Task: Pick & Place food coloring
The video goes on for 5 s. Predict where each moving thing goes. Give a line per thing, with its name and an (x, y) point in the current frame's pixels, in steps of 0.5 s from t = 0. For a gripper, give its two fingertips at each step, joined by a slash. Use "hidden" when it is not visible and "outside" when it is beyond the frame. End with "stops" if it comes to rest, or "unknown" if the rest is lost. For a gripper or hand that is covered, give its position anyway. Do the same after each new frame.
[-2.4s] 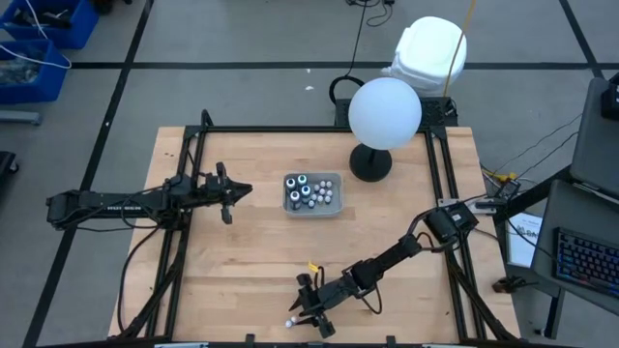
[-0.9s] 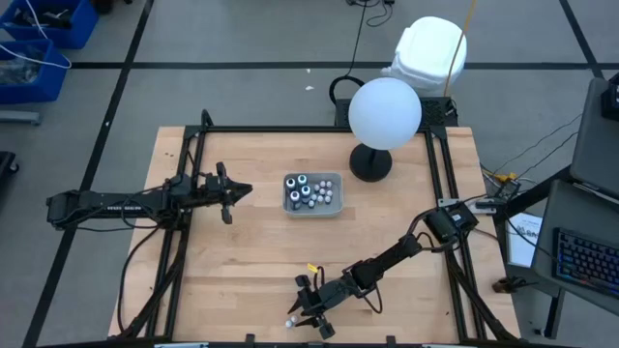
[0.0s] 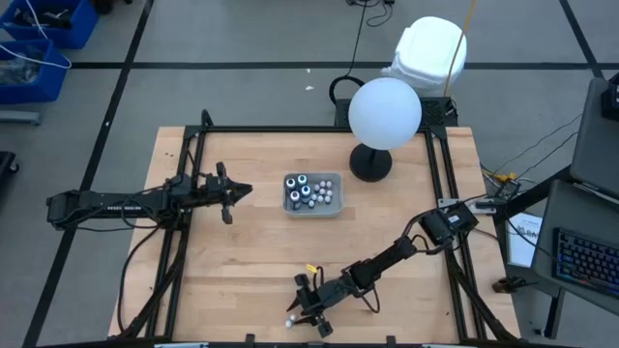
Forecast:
red food coloring bottle: (293, 320) (292, 320) (293, 302) (312, 262) (346, 237) (368, 220) (382, 208) (380, 208) (355, 216) (323, 210) (323, 189)
robot's right gripper: (291, 323)/(287, 311) (292, 323)/(289, 318) (288, 310)/(287, 306) (308, 257)/(308, 254) (343, 243)/(344, 240) (370, 222)/(370, 219) (385, 206)/(386, 203) (381, 207)/(381, 205) (359, 218)/(359, 215) (320, 211)/(321, 208) (320, 188)/(321, 185)

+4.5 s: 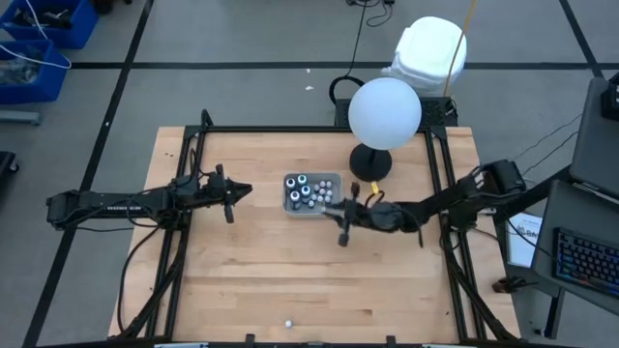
red food coloring bottle: (323, 210) (323, 189) (322, 187) (322, 187) (322, 187) (323, 187) (323, 187) (323, 188) (324, 192) stops
robot's right gripper: (320, 211)/(321, 208) (320, 188)/(321, 185) (319, 184)/(320, 181) (318, 186)/(320, 184) (322, 186)/(323, 183) (322, 186)/(324, 184) (322, 186)/(324, 184) (322, 187)/(324, 183) (321, 188)/(325, 182) (318, 193)/(320, 188) (348, 202)/(348, 202)

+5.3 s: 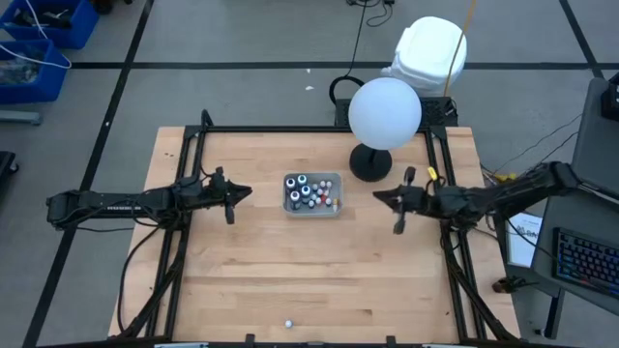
robot's left gripper: (252, 188)/(253, 191) (252, 187)/(253, 190) (254, 193)/(254, 195) (268, 244)/(268, 245) (289, 305)/(286, 312) (295, 321)/(287, 336) (299, 323)/(292, 338) (293, 320)/(288, 335) stops
robot's right gripper: (372, 192)/(372, 192) (380, 204)/(380, 204) (380, 207)/(380, 207) stops

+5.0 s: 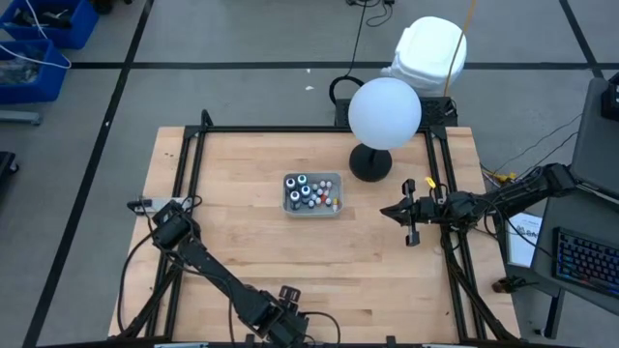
green food coloring bottle: hidden hidden hidden hidden hidden hidden (244, 245) (245, 238) (247, 232) (250, 225) (253, 218)
robot's left gripper: (294, 318)/(288, 333) (293, 319)/(288, 334) (294, 318)/(289, 333) (291, 319)/(288, 329) (290, 319)/(289, 323) (288, 287)/(287, 292) (252, 248)/(252, 254) (243, 238)/(243, 243) (252, 226)/(252, 230) (253, 224)/(253, 229) (257, 214)/(257, 218)

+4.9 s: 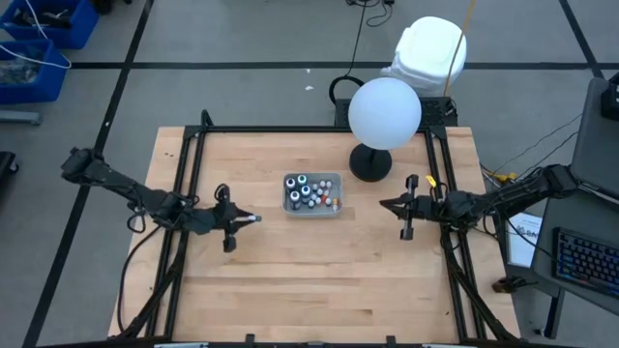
green food coloring bottle: (253, 218) hidden hidden hidden hidden hidden hidden hidden hidden (312, 188) (312, 188)
robot's left gripper: (255, 216)/(255, 221) (286, 208)/(286, 213) (320, 196)/(320, 201) (327, 186)/(326, 191) (325, 190)/(324, 194) (326, 189)/(325, 193) (328, 186)/(326, 193) (330, 181)/(328, 189) (277, 158)/(277, 159) (247, 181)/(247, 182) (249, 191)/(249, 192)

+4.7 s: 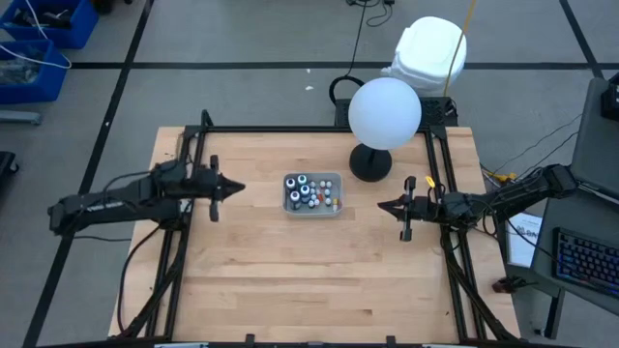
robot's left gripper: (247, 186)/(247, 186) (247, 192)/(247, 192) (247, 193)/(247, 194) (247, 192)/(247, 192) (247, 194)/(247, 194) (247, 204)/(247, 204) (244, 211)/(244, 211) stops
robot's right gripper: (378, 205)/(378, 205) (382, 203)/(382, 203) (387, 197)/(387, 197) (387, 193)/(387, 193) (387, 189)/(387, 189) (386, 195)/(386, 195) stops

